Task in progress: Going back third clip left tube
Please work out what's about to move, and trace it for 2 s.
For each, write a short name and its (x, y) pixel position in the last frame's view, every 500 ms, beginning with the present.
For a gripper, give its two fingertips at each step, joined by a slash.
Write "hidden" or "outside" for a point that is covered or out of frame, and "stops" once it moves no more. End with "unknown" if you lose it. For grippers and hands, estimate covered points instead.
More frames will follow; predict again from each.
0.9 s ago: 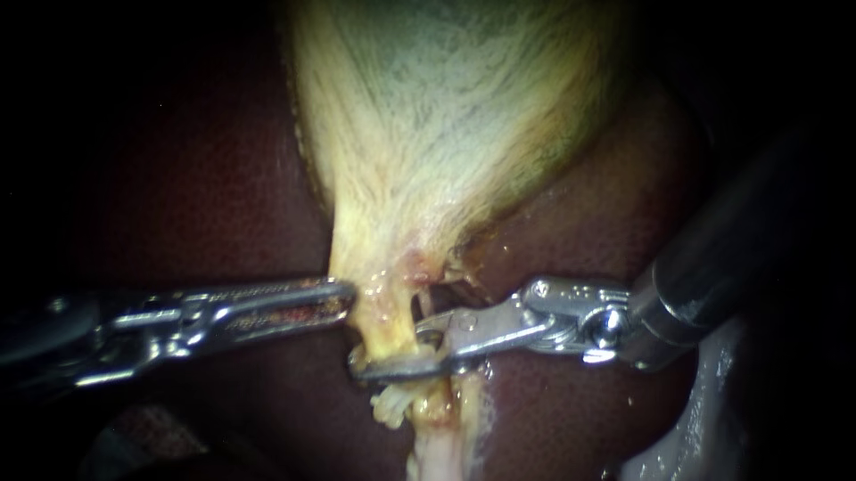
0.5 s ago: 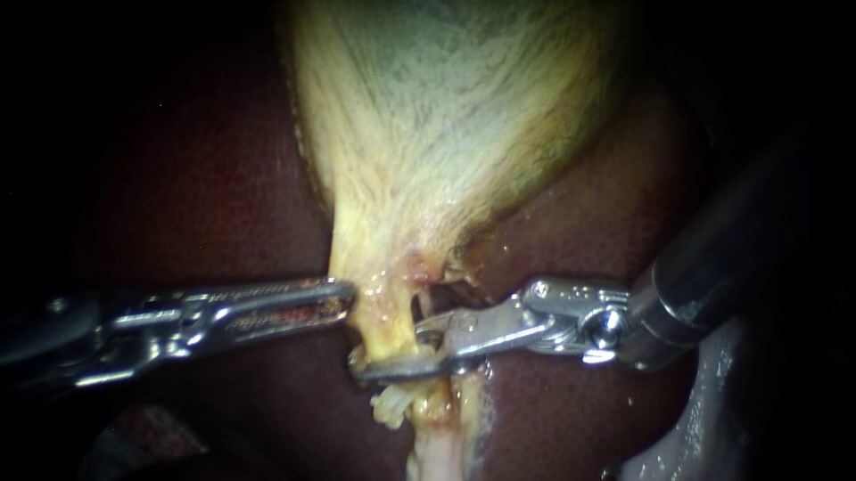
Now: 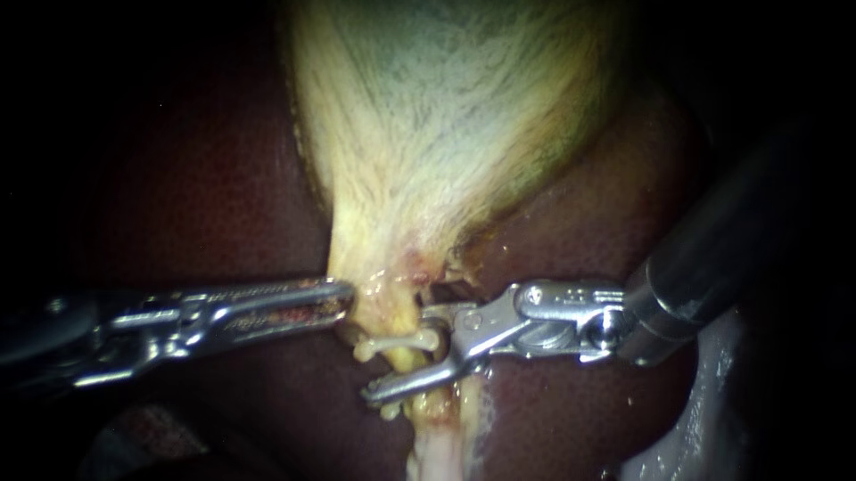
left gripper: (352, 290)/(345, 313) (349, 293)/(342, 315) (356, 291)/(349, 314) (362, 289)/(356, 312) (369, 287)/(362, 310)
right gripper: (365, 327)/(364, 397) (373, 313)/(376, 389) (411, 299)/(416, 377) (448, 285)/(456, 366) (486, 271)/(496, 354)

